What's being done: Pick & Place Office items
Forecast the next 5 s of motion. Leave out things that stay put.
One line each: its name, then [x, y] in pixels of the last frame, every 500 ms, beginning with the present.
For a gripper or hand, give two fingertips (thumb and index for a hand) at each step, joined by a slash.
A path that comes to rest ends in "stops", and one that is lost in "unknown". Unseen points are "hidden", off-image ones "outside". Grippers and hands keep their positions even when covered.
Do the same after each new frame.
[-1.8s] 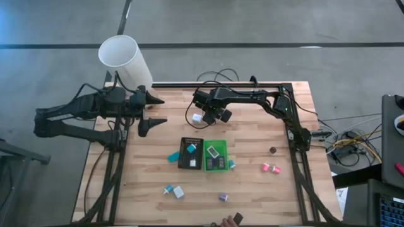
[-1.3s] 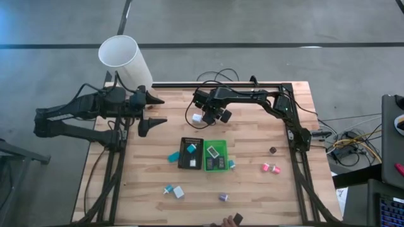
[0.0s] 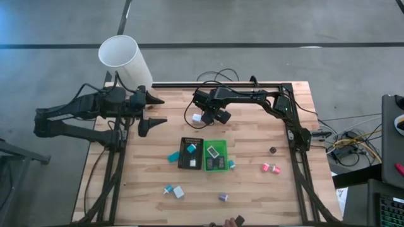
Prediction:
human hand: [218, 226]/[227, 220] [219, 226]/[228, 221] [220, 226]/[229, 222] [220, 226]/[230, 222] [220, 226]/[230, 222] [220, 226]/[229, 222] outside [229, 226]/[239, 221] [228, 224]/[238, 219] [227, 222]/[238, 217] [226, 221]/[239, 216]
robot's right gripper: [213, 117]/[207, 112] [213, 117]/[207, 113] [213, 119]/[207, 114] [214, 119]/[208, 114] [214, 119]/[208, 114] [213, 119]/[207, 114] [212, 118]/[207, 114] [218, 116]/[214, 110] [219, 116]/[214, 111] [222, 115]/[217, 110] [223, 113]/[218, 108]

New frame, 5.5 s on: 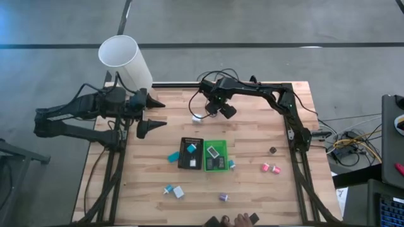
human hand: [225, 219]/[239, 214] [219, 215]/[236, 212] [222, 216]/[237, 212] [221, 218]/[237, 213] [223, 218]/[239, 214] [226, 214]/[242, 211] [228, 216]/[244, 212] [228, 217]/[244, 212] [230, 219]/[244, 214] [234, 220]/[248, 216] outside
robot's right gripper: [220, 111]/[215, 106] [218, 111]/[211, 104] [220, 113]/[212, 105] [219, 114]/[211, 107] [219, 114]/[212, 107] [220, 112]/[214, 104] [222, 113]/[215, 105] [223, 114]/[217, 107] [222, 113]/[218, 108] [223, 112]/[219, 109] [222, 107]/[221, 101]

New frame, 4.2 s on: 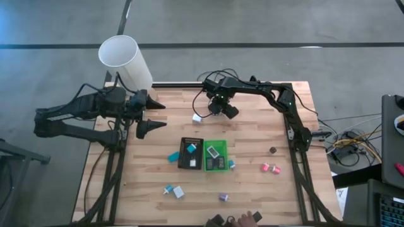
robot's left gripper: [166, 108]/[167, 123] [166, 108]/[167, 123] [166, 107]/[166, 124] [169, 109]/[169, 126] [181, 126]/[175, 143] [185, 123]/[180, 138] [185, 121]/[182, 136] stops
robot's right gripper: [222, 113]/[219, 109] [223, 110]/[220, 105] [223, 107]/[223, 101] [233, 108]/[237, 102] [233, 125]/[236, 119] [225, 133]/[227, 125] [222, 134]/[223, 126] [226, 128]/[228, 120] stops

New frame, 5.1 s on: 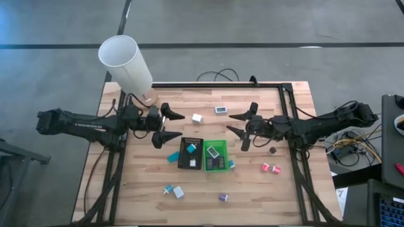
robot's left gripper: [185, 118]/[183, 134] [190, 108]/[195, 120] [202, 99]/[207, 111] [215, 100]/[219, 112] [216, 101]/[219, 112] [205, 105]/[208, 117] [195, 107]/[192, 120] [197, 109]/[194, 121] [196, 113]/[194, 125] [196, 116]/[195, 121] [195, 111]/[194, 116]

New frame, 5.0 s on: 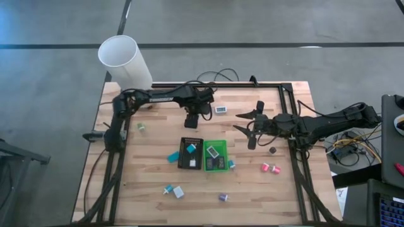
robot's left gripper: [195, 111]/[194, 116] [186, 125]/[186, 131] [190, 145]/[189, 151] [189, 146]/[189, 156] [189, 146]/[189, 156] [189, 146]/[189, 156] [186, 148]/[185, 158] [182, 148]/[182, 158] stops
robot's right gripper: [233, 125]/[235, 116] [233, 126]/[235, 117] [233, 128]/[236, 119] [234, 128]/[236, 119] [234, 129]/[236, 120] [235, 118]/[237, 110] [224, 108]/[226, 98] [226, 109]/[227, 98] [225, 116]/[224, 105] [223, 115]/[222, 104] [221, 115]/[220, 104]

